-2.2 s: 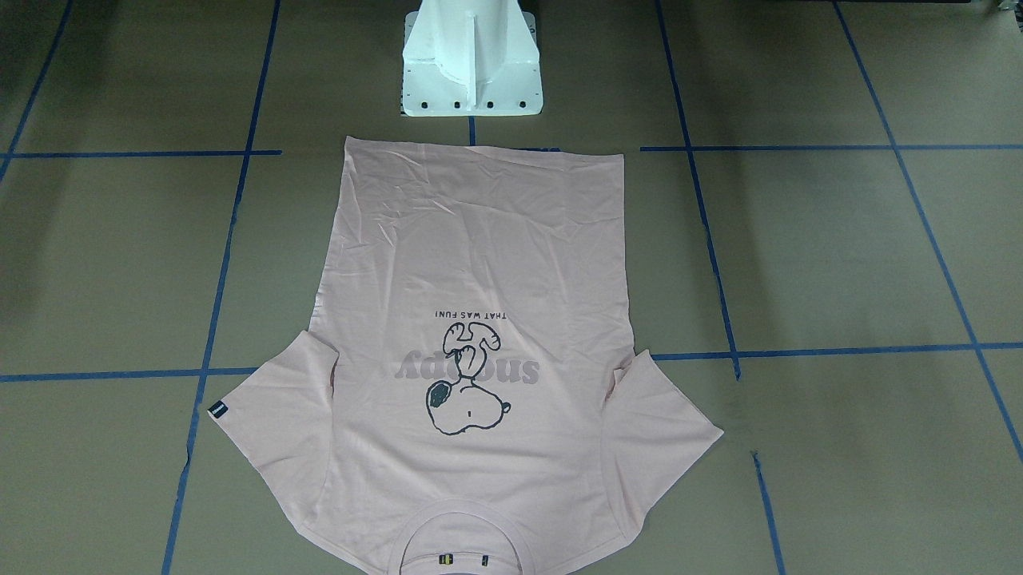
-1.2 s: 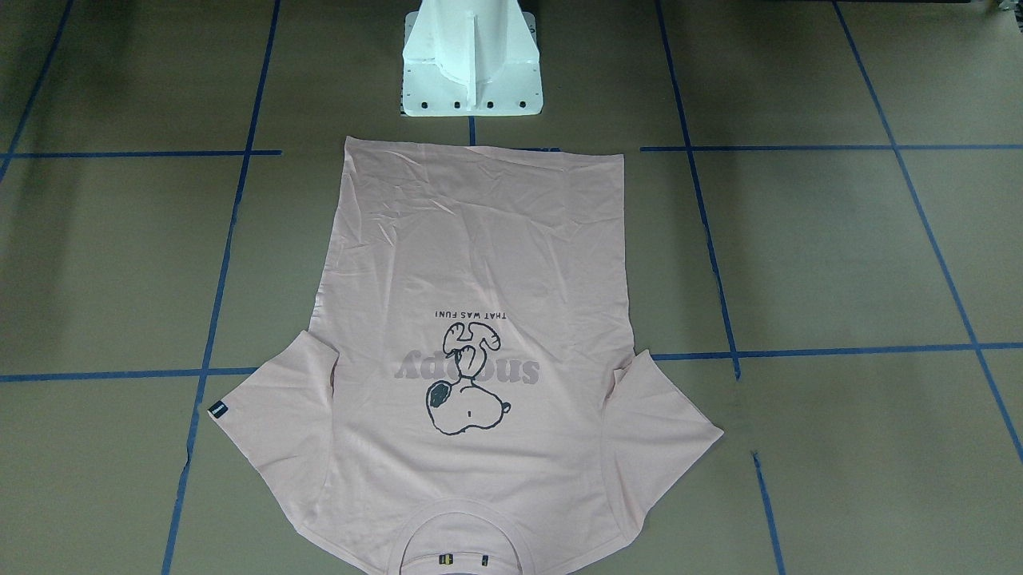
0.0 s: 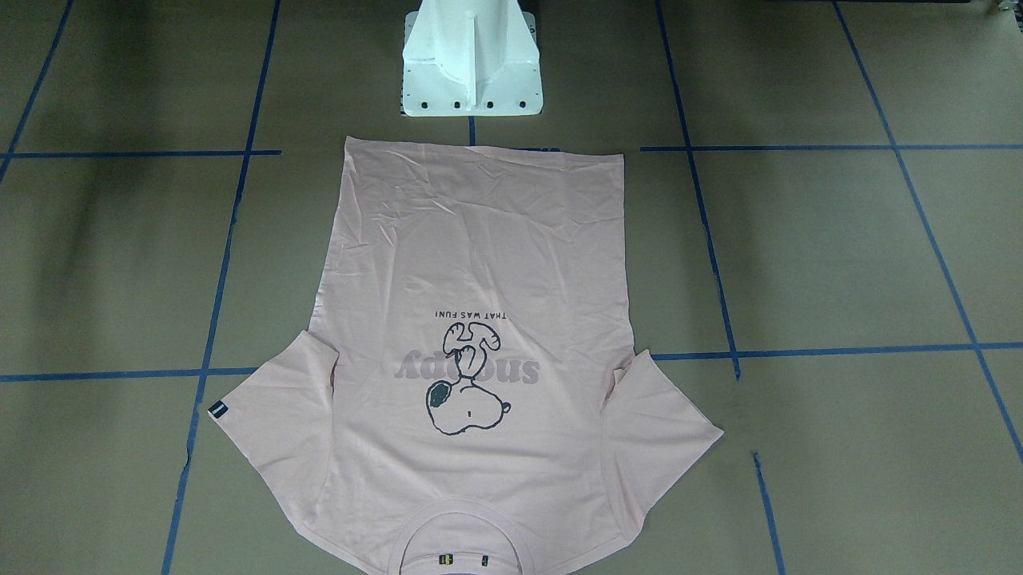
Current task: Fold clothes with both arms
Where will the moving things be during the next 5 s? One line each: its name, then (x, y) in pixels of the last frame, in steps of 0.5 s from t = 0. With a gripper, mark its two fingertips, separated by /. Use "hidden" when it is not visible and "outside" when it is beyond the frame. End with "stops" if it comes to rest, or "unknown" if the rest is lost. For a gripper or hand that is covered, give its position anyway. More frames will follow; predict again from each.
robot's right gripper: outside (145, 379)/(72, 393) (212, 417)/(161, 424) (232, 419)/(191, 423) (238, 415)/(200, 418) (238, 416)/(202, 420) (236, 418)/(204, 420) (229, 421)/(218, 421) (263, 428)/(261, 428) (353, 428)/(352, 428) (392, 429)/(365, 426)

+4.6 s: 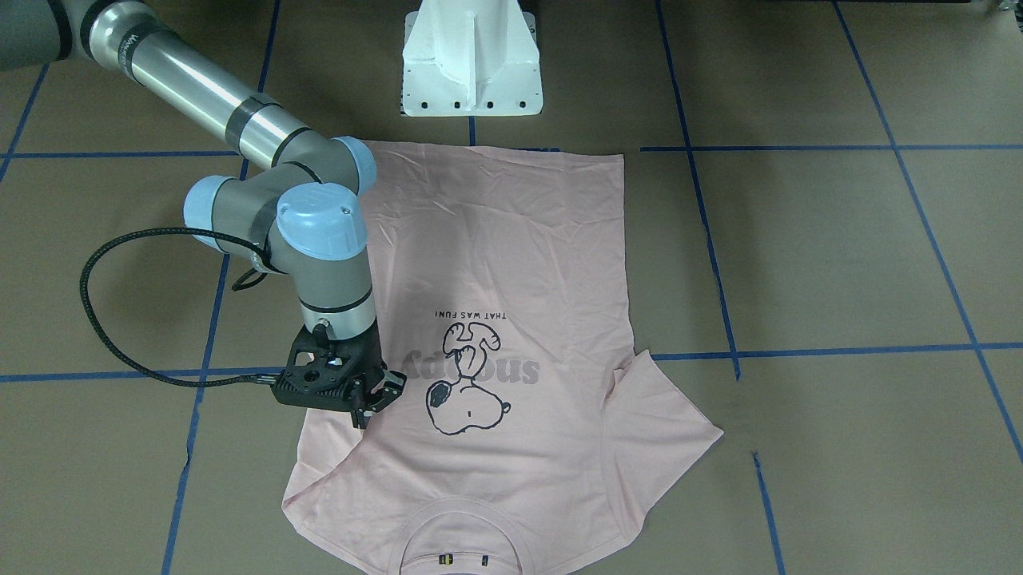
robot's left gripper: outside outside outside/(991, 305) (921, 361)/(866, 344) (808, 404)/(765, 398) (747, 425)/(710, 423) (729, 435)/(694, 434) (726, 436)/(694, 435) (707, 435)/(701, 435) (684, 425)/(684, 425) (602, 411)/(602, 411)
robot's right gripper: (364, 429)/(362, 429) (398, 429)/(363, 426) (327, 422)/(253, 429) (91, 386)/(9, 413) outside stops

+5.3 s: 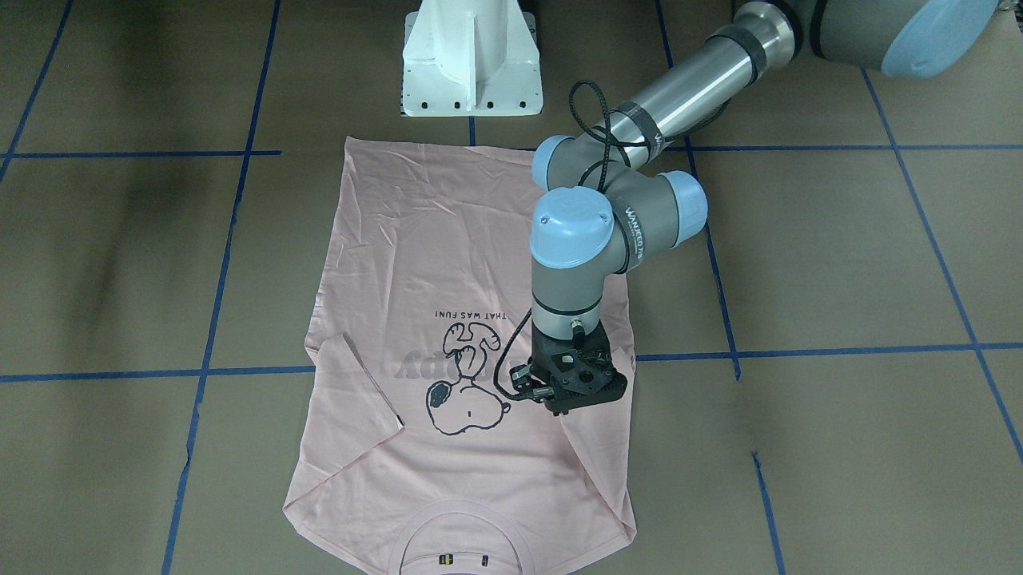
robot's left gripper: (562, 409)/(557, 410) (576, 384)/(525, 384) (615, 305)/(554, 293) (625, 223)/(570, 208) (644, 186)/(600, 176) (645, 172)/(615, 166) (629, 159)/(608, 156) (624, 159)/(612, 157) (620, 159)/(612, 158) (613, 156)/(612, 156) (608, 154)/(607, 154)
robot's right gripper: outside (27, 345)/outside (201, 254)/(133, 272) (328, 159)/(273, 165) (358, 121)/(308, 124) (359, 118)/(310, 119) (360, 118)/(311, 119) (360, 118)/(311, 119) (360, 118)/(311, 119) (364, 115)/(320, 114) (365, 123)/(338, 120)

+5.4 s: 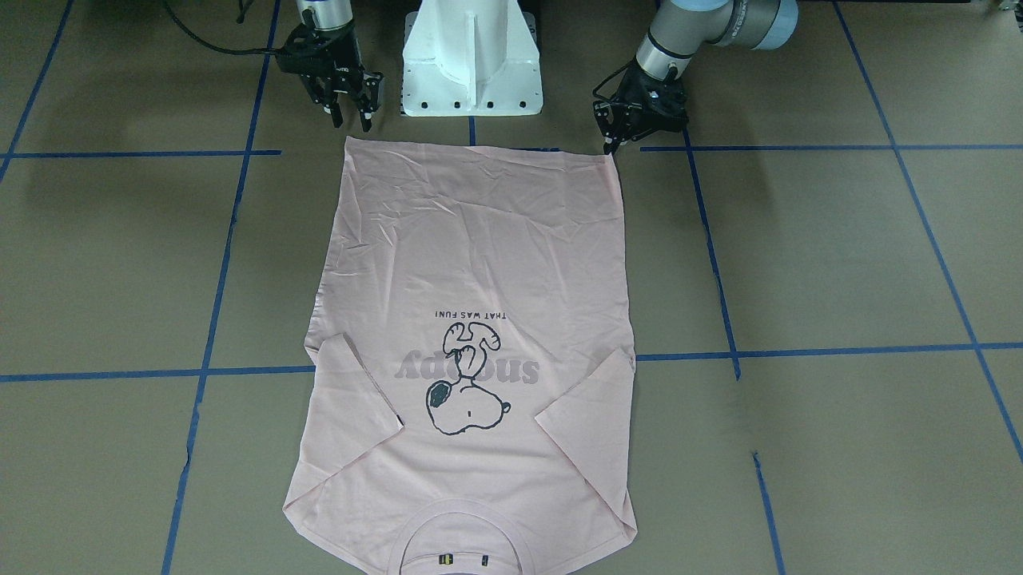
pink Snoopy T-shirt: (470, 361) (470, 361) (470, 361) (470, 361) (470, 361) (470, 361) (471, 338) (475, 262) (481, 254) (487, 281) (492, 296)
robot's left gripper: (607, 153)/(606, 153) (606, 152)/(605, 152) (606, 151)/(605, 151) (606, 151)/(605, 151) (606, 151)/(605, 151) (606, 151)/(605, 150) (603, 145)/(602, 145) (593, 43)/(593, 43) outside (614, 107)/(613, 107) (654, 221)/(653, 221)
robot's right gripper: (368, 134)/(341, 130) (363, 145)/(338, 141) (360, 151)/(337, 147) (358, 151)/(341, 148) (358, 151)/(342, 148) (356, 150)/(345, 148) (349, 142)/(348, 142) (317, 76)/(317, 76) (299, 32)/(298, 32) (327, 124)/(327, 124) (326, 261)/(325, 261)

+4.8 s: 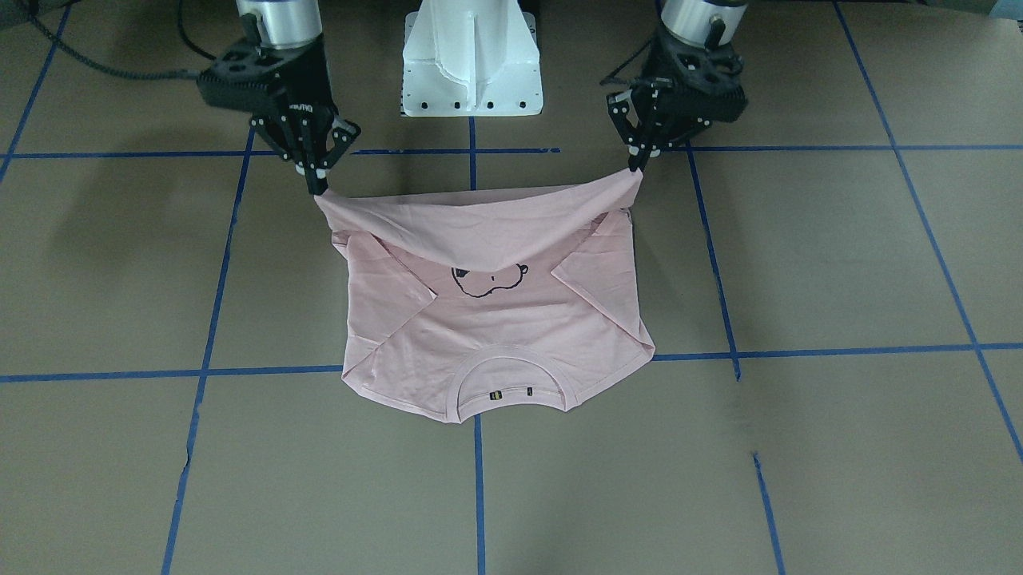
pink Snoopy T-shirt: (491, 294) (493, 298) (495, 301) (497, 305) (497, 305) (497, 305) (497, 305) (497, 305) (515, 312) (541, 322) (568, 332)
robot's left gripper: (634, 167)/(633, 167) (663, 282)/(662, 282) (670, 350)/(669, 350) (665, 351)/(663, 351) (682, 337)/(641, 331) (702, 258)/(647, 245) (656, 210)/(615, 204) (645, 213)/(609, 210) (628, 207)/(607, 205) (631, 215)/(630, 215) (735, 308)/(734, 308)
robot's right gripper: (321, 192)/(321, 192) (338, 308)/(337, 308) (349, 364)/(348, 364) (338, 379)/(337, 378) (352, 380)/(320, 375) (345, 337)/(280, 338) (338, 326)/(273, 328) stops

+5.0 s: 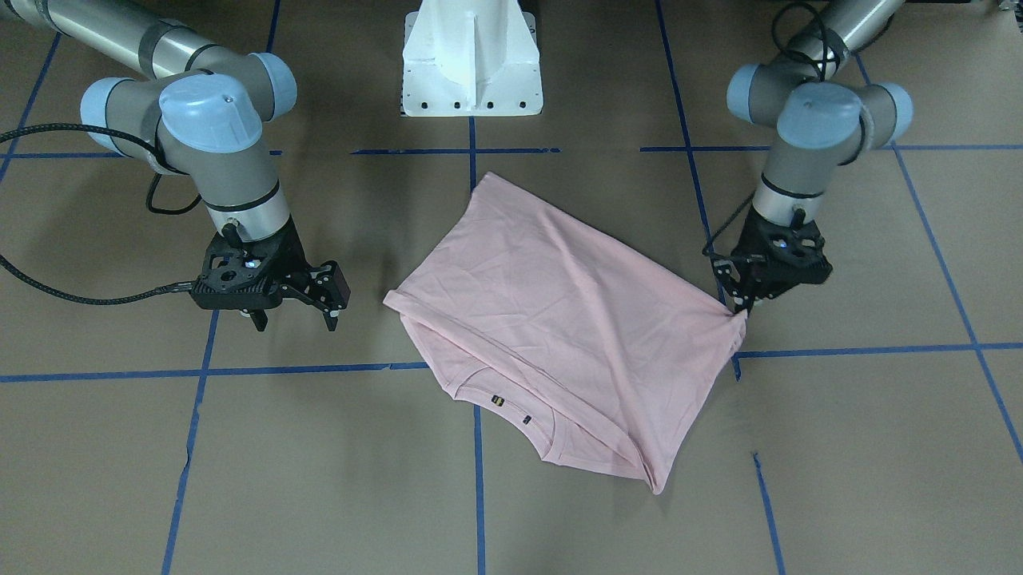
pink Snoopy T-shirt: (569, 332) (607, 368) (641, 399) (641, 399) (641, 399) (641, 399) (641, 399) (640, 398) (631, 393) (567, 360) (535, 343)
robot's left gripper: (739, 314)/(738, 314) (795, 467)/(794, 467) (847, 488)/(806, 480) (863, 459)/(791, 439) (852, 453)/(781, 434) (852, 452)/(781, 432) (851, 451)/(780, 431) (850, 450)/(780, 431) (849, 446)/(779, 427) (800, 421)/(734, 402) (721, 382)/(662, 364)
robot's right gripper: (333, 330)/(268, 331) (333, 332)/(268, 332) (396, 329)/(334, 324) (494, 337)/(438, 329) (518, 347)/(476, 340) (519, 347)/(486, 341) (520, 342)/(490, 338) (510, 342)/(498, 340) (508, 338)/(506, 337) (447, 300)/(445, 300) (400, 240)/(398, 240)

